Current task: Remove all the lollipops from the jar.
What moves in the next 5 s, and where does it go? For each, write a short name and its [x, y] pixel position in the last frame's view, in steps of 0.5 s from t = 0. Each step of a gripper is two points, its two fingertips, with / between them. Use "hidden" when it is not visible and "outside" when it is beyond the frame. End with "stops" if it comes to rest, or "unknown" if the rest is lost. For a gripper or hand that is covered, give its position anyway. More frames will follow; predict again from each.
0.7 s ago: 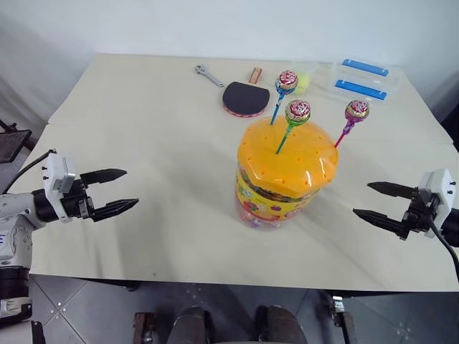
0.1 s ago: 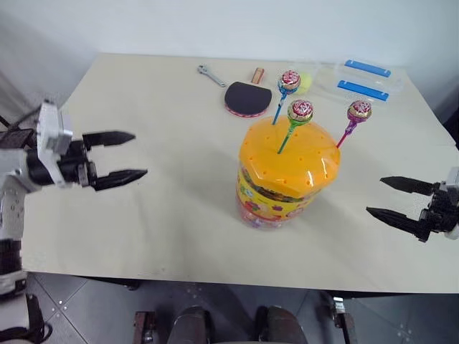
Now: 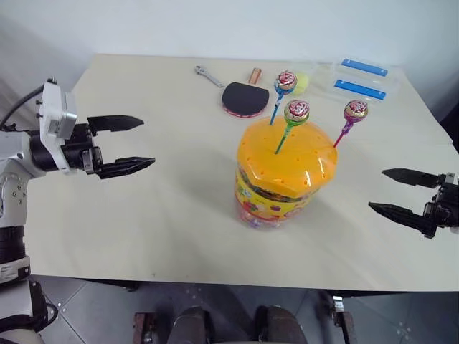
blue lollipop: [283, 92] [290, 92] [295, 92] [296, 89] [212, 126] [129, 164] [104, 176] [104, 177] [105, 176] hidden [109, 176]
green lollipop: [293, 121] [299, 122] [304, 122] [306, 122] [300, 120] [294, 117] [294, 116] [294, 115] [294, 115] [300, 115] [284, 90]
purple lollipop: [353, 119] [359, 120] [364, 120] [365, 120] [364, 120] [362, 120] [363, 120] [359, 119] [359, 119] [365, 120] [365, 120]
left gripper: [144, 122]/[156, 160] [221, 100]/[222, 139] [284, 84]/[280, 120] [296, 92]/[300, 102] [214, 128]/[217, 136] [132, 163]/[134, 170] [118, 159]/[120, 165] [171, 121]/[174, 140] [258, 101]/[252, 143] [295, 127]/[283, 159] [286, 106]/[284, 117]
right gripper: [382, 172]/[368, 204] [380, 168]/[364, 207] [379, 166]/[361, 209] [381, 167]/[359, 209] [379, 160]/[358, 200] [376, 153]/[357, 192] [373, 150]/[354, 189] [379, 154]/[361, 194] [391, 159]/[375, 206] [398, 160]/[380, 210] [403, 154]/[381, 203]

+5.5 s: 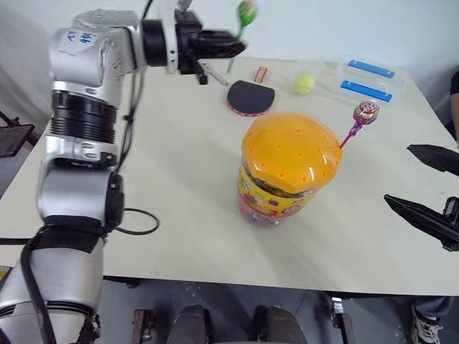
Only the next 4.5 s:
green lollipop: [242, 27] [158, 145] [139, 183] [144, 181] [148, 179] [147, 180] [144, 181] [141, 182] [143, 181] [147, 179]
purple lollipop: [361, 120] [363, 120] [362, 119] [359, 118] [356, 118] [371, 129] [394, 150] [416, 170] [405, 188] [399, 193]
left gripper: [242, 43]/[246, 47] [158, 151]/[161, 155] [148, 168]/[149, 180] [167, 138]/[165, 162] [186, 108]/[182, 144] [191, 110]/[186, 148] [189, 114]/[184, 152] [187, 117]/[182, 157] [182, 120]/[180, 158] [177, 131]/[181, 162]
right gripper: [407, 148]/[384, 196] [392, 144]/[375, 191] [384, 136]/[366, 178] [378, 125]/[356, 162] [373, 113]/[346, 145] [372, 132]/[350, 152] [391, 153]/[378, 165] [411, 174]/[406, 177] [416, 174]/[396, 181] [380, 188]/[362, 212]

